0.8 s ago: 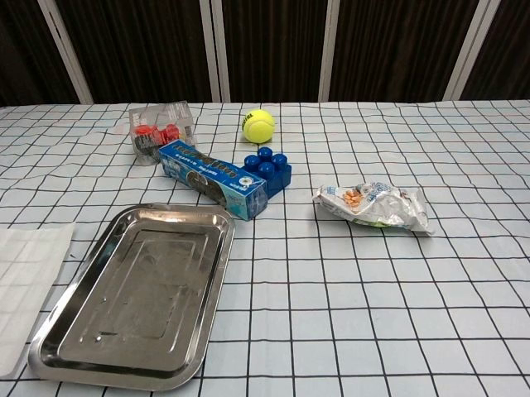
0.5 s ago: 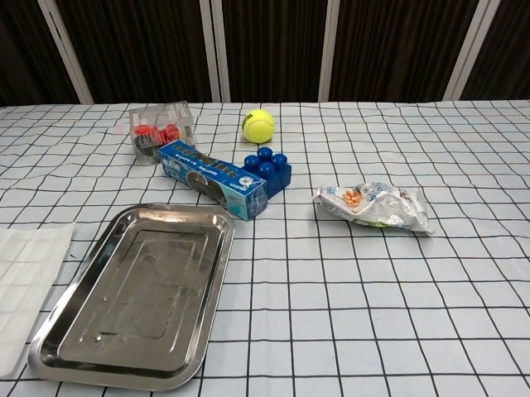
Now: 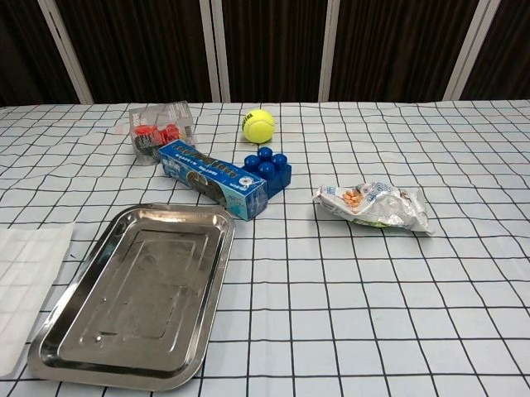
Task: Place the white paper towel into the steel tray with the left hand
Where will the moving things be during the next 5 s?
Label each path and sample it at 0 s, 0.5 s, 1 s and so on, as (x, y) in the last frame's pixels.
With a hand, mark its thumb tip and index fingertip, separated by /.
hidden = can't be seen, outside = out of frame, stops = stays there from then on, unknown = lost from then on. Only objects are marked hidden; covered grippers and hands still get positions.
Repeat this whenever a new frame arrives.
white paper towel: (8, 291) (8, 291) (8, 291) (15, 281) (21, 278) (24, 233) (79, 179) (132, 266) (122, 291) (128, 289) (137, 286)
left robot hand: outside outside outside (0, 310)/(18, 262) (0, 300)/(19, 254) outside (65, 133)/(69, 131) (87, 255)/(91, 254) (54, 323)/(58, 322) (66, 323)/(70, 323) (80, 321)/(83, 322)

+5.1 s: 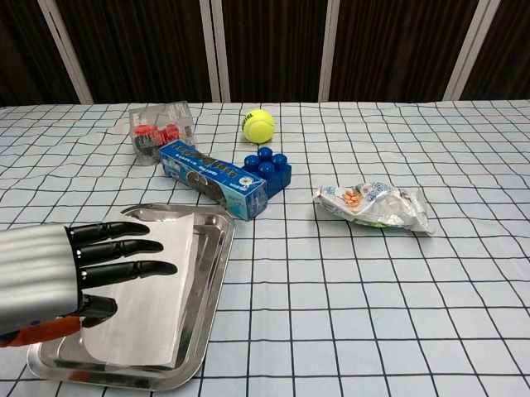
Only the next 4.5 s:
left robot hand: (82, 323)/(84, 324) (80, 332)/(103, 324) (43, 332)/(162, 289) (15, 305)/(123, 221) (42, 286)/(118, 247) (75, 286)/(142, 256) (91, 301)/(154, 273) (99, 303)/(161, 276) (102, 301)/(163, 275) (78, 274)/(152, 214)

